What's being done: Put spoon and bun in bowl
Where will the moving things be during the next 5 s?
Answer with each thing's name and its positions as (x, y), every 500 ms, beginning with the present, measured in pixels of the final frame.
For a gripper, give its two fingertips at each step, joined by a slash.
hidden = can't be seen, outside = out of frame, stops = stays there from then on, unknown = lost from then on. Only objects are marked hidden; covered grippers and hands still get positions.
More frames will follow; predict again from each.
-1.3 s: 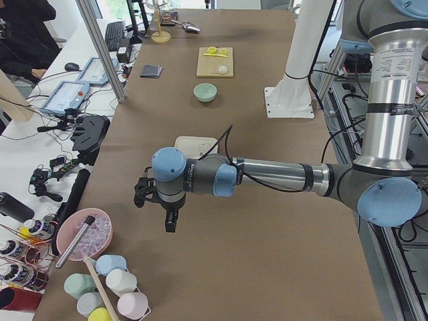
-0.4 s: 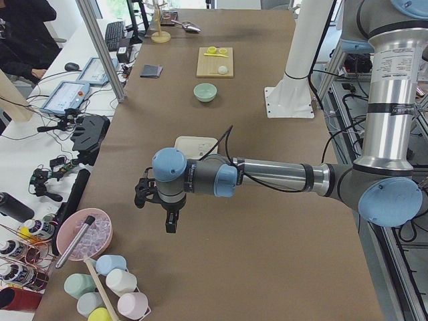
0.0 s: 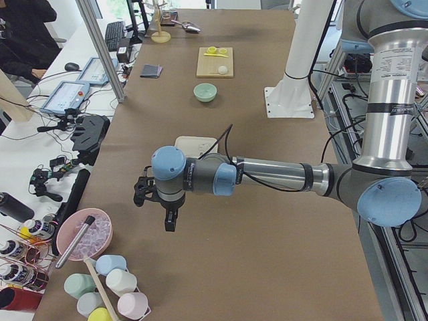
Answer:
robot's left gripper: (172, 226)/(176, 202) (172, 225)/(176, 200) (171, 223)/(176, 199) (171, 223)/(176, 198) (171, 222)/(176, 198) (168, 207)/(174, 184) (165, 178)/(172, 157) (159, 158)/(167, 140) (169, 157)/(172, 140) (189, 156)/(191, 142) (197, 159)/(199, 146)
robot's right gripper: (209, 13)/(210, 8) (209, 13)/(210, 8) (209, 13)/(210, 9) (209, 13)/(210, 9) (209, 13)/(210, 9) (208, 12)/(209, 8) (205, 12)/(205, 8) (203, 14)/(203, 10) stops

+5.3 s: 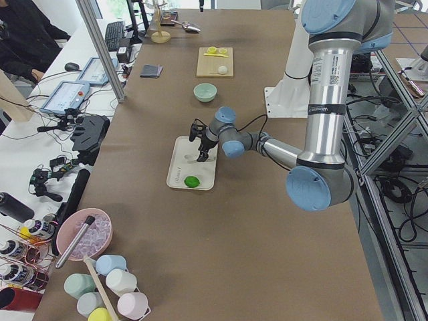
white spoon: (198, 158) (198, 155) (199, 153) (191, 139) (181, 113) (175, 96) (178, 91) (181, 87) (184, 83) (198, 85) (210, 87)
robot's left gripper: (198, 161)/(200, 151) (200, 163)/(202, 153) (202, 159)/(202, 156) (193, 140)/(194, 137) (180, 109)/(180, 106) (180, 98)/(180, 95) (182, 93)/(182, 91) (183, 91)/(183, 88) (187, 86)/(187, 84) (208, 86)/(208, 84) (213, 90)/(213, 88)
robot's right gripper: (202, 15)/(202, 13) (202, 15)/(201, 12) (202, 15)/(201, 12) (199, 20)/(197, 16) (206, 43)/(206, 39) (218, 64)/(218, 59) (223, 72)/(222, 65) (222, 73)/(221, 67) (219, 70)/(219, 69) (211, 63)/(212, 62) (210, 62)/(210, 62)

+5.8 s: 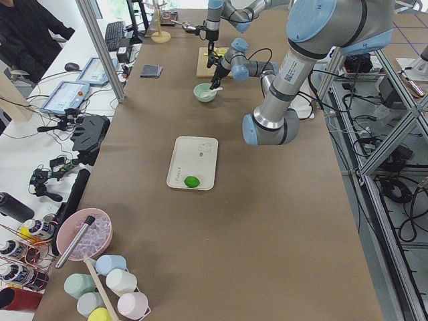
robot's left gripper: (211, 89)/(212, 84) (203, 91)/(207, 80) (179, 115)/(186, 104) (168, 128)/(176, 115) (167, 127)/(175, 114) (159, 136)/(167, 122) (156, 166)/(165, 149) (165, 206)/(172, 184) (182, 234)/(185, 210) (186, 240)/(189, 215) (186, 239)/(188, 215)
robot's right gripper: (210, 63)/(210, 62) (208, 66)/(208, 66) (201, 78)/(201, 77) (202, 87)/(202, 86) (200, 85)/(201, 81) (194, 63)/(192, 55) (188, 45)/(186, 36) (190, 19)/(188, 12) (204, 12)/(203, 6) (208, 8)/(207, 3) (209, 10)/(208, 5)

